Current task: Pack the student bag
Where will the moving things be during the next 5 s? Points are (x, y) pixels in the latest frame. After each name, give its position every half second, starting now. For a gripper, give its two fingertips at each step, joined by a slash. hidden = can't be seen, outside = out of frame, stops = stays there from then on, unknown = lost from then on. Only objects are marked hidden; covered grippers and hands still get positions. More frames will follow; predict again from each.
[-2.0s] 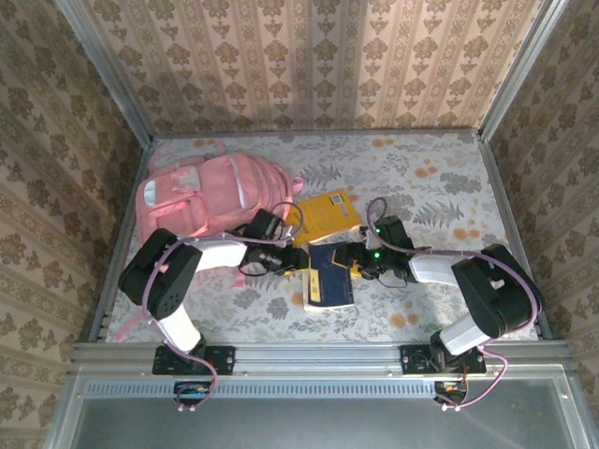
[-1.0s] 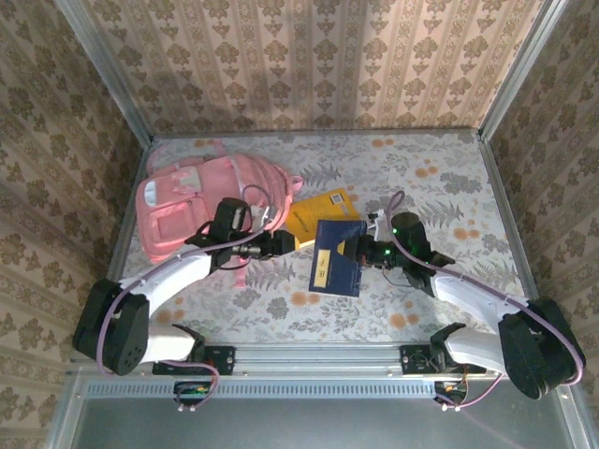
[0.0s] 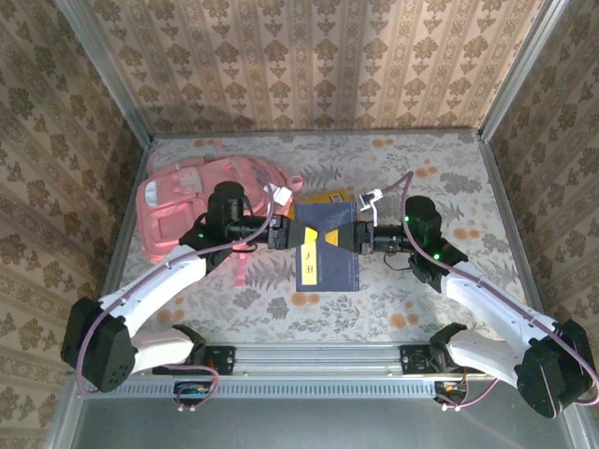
dark blue book: (327, 247) (327, 248) (323, 232) (316, 205) (315, 193) (316, 194) (344, 203) (350, 213) (355, 221) (356, 222) (347, 220)
robot's left gripper: (313, 233)/(316, 236) (314, 234)/(315, 234) (310, 226)/(311, 227) (293, 201)/(293, 200) (298, 192)/(298, 191) (295, 194)/(296, 191) (250, 188)/(263, 178) (229, 182)/(240, 173) (242, 177)/(249, 172) (248, 177)/(248, 176) (227, 165)/(228, 164)
robot's right gripper: (326, 238)/(326, 238) (326, 239)/(327, 239) (331, 230)/(336, 228) (342, 210)/(349, 217) (328, 201)/(330, 207) (326, 202)/(327, 203) (351, 210)/(352, 211) (354, 226)/(356, 226) (362, 224)/(364, 225) (361, 226)/(363, 227) (363, 220)/(365, 221)

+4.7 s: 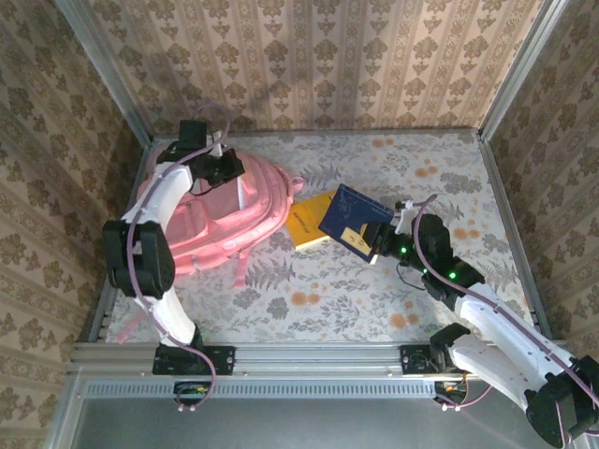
pink backpack: (215, 209) (230, 211) (245, 214) (262, 217) (263, 216) (259, 214) (252, 212) (245, 210) (217, 210) (210, 216) (208, 215)
dark blue book: (357, 223) (341, 219) (325, 215) (296, 211) hidden hidden hidden hidden hidden hidden hidden
yellow book: (320, 218) (327, 224) (333, 230) stops
robot's left gripper: (244, 172)/(244, 171) (223, 169)/(223, 169) (240, 168)/(240, 168) (251, 168)/(251, 168) (251, 165)/(252, 165) (243, 158)/(243, 158) (233, 157)/(233, 157) (218, 162)/(218, 161) (198, 164)/(203, 161) (259, 163)/(275, 163) (306, 205)/(321, 208)
robot's right gripper: (363, 227)/(365, 228) (355, 216)/(358, 216) (333, 218)/(335, 219) (298, 211)/(299, 212) (258, 212)/(260, 214) (234, 207)/(251, 217) (264, 204)/(280, 211) (297, 185)/(312, 189) (320, 197)/(339, 200) (349, 220)/(370, 227) (361, 226)/(382, 235)

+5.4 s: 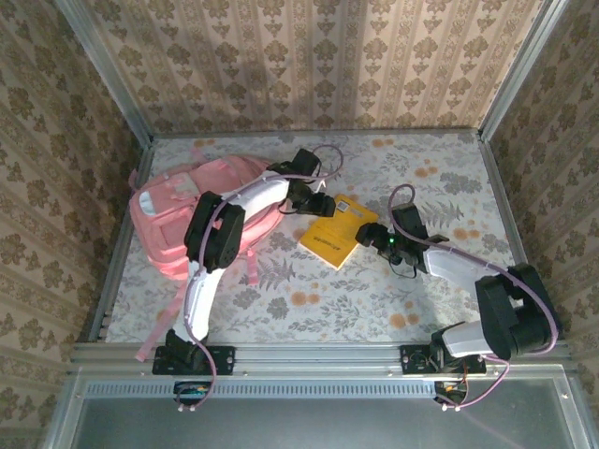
yellow book: (337, 231) (344, 235) (347, 238) (347, 238) (346, 237) (341, 220) (329, 211) (325, 208) (319, 194) (322, 193) (316, 201)
robot's left gripper: (316, 213)/(331, 215) (325, 223)/(339, 223) (328, 227)/(341, 226) (328, 227)/(341, 226) (324, 229)/(337, 228) (295, 198)/(313, 196) (306, 207)/(315, 201) (312, 198)/(313, 197) (306, 183)/(307, 183) (309, 183)/(309, 182) (308, 197)/(310, 198)
robot's right gripper: (360, 237)/(378, 248) (359, 240)/(373, 251) (361, 239)/(370, 248) (358, 235)/(365, 242) (354, 229)/(356, 231) (354, 215)/(356, 217) (338, 204)/(340, 206) (338, 205)/(341, 207) (335, 197)/(351, 207) (330, 187)/(332, 191) (333, 199)/(334, 200)

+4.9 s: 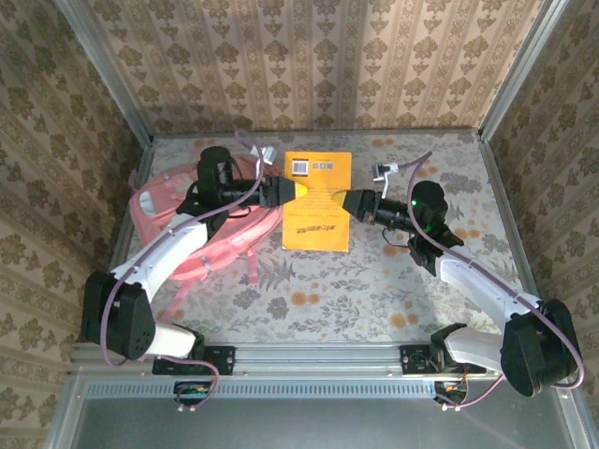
pink backpack: (208, 215) (208, 215) (208, 215) (208, 215) (208, 215) (208, 215) (208, 215) (208, 215) (208, 216) (211, 218) (258, 215)
yellow book: (316, 201) (315, 203) (310, 180) (305, 160) (306, 155) (319, 164) (332, 176) (348, 197) (361, 214) (367, 216) (387, 210)
robot's left gripper: (305, 192)/(307, 192) (308, 199)/(309, 199) (301, 184)/(302, 184) (293, 154)/(294, 153) (296, 153)/(296, 152) (297, 157)/(298, 156) (251, 160)/(262, 150) (225, 183)/(237, 170) (240, 179)/(245, 173) (248, 180)/(249, 179) (313, 189)/(314, 189)
robot's right gripper: (334, 197)/(334, 198) (332, 201)/(333, 201) (346, 194)/(353, 201) (341, 191)/(344, 203) (331, 176)/(333, 186) (322, 174)/(323, 175) (350, 191)/(352, 193) (364, 216)/(367, 218) (369, 223)/(372, 224) (373, 224)/(377, 226) (391, 225)/(394, 226)

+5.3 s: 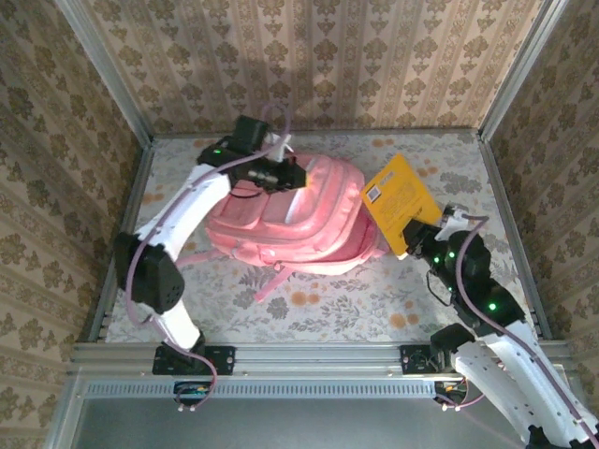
pink backpack: (292, 213) (287, 205) (287, 205) (290, 206) (292, 205) (291, 199) (292, 196) (293, 201) stops
yellow book: (401, 205) (373, 214) hidden hidden hidden hidden hidden hidden hidden hidden hidden
robot's left gripper: (308, 184)/(309, 184) (284, 164)/(285, 164) (287, 162)/(287, 162) (293, 164)/(293, 164) (290, 158)/(291, 158) (276, 150)/(276, 150) (274, 151)/(274, 150) (313, 166)/(313, 166) (318, 173)/(319, 172) (315, 170)/(315, 169) (313, 174)/(314, 173)
robot's right gripper: (409, 219)/(414, 221) (384, 225)/(387, 226) (354, 225)/(356, 227) (323, 203)/(325, 206) (276, 205)/(283, 211) (302, 196)/(317, 206) (355, 204)/(368, 211) (345, 239)/(355, 238) (310, 257)/(321, 256) (301, 249)/(310, 249) (331, 242)/(333, 242)

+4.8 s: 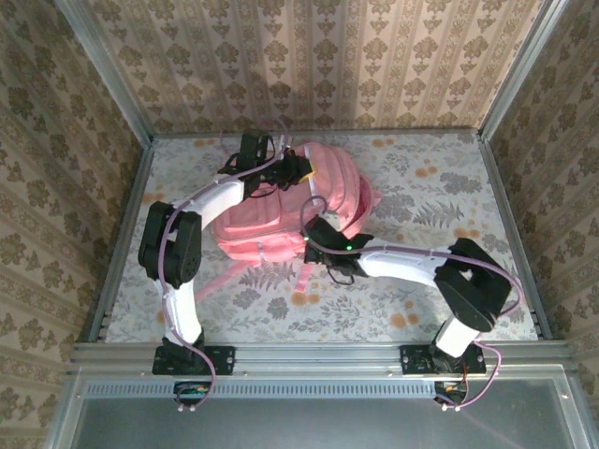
pink backpack: (290, 203) (290, 204) (289, 205) (289, 206) (289, 206) (288, 207) (284, 209) (284, 212) (274, 217) (273, 214) (273, 211)
robot's left gripper: (314, 171)/(315, 170) (313, 175)/(314, 174) (313, 178)/(314, 177) (313, 177)/(314, 177) (313, 179)/(314, 178) (313, 181)/(313, 180) (302, 185)/(307, 181) (260, 205)/(272, 198) (235, 275)/(245, 257) (241, 264)/(247, 252) (234, 254)/(239, 244)
robot's right gripper: (315, 247)/(316, 247) (337, 241)/(348, 243) (331, 253)/(344, 247) (326, 251)/(335, 245) (326, 243)/(329, 241) (329, 243)/(330, 242) (343, 241)/(344, 241) (330, 265)/(331, 265) (296, 282)/(297, 281) (286, 284)/(287, 284) (292, 280)/(292, 280)

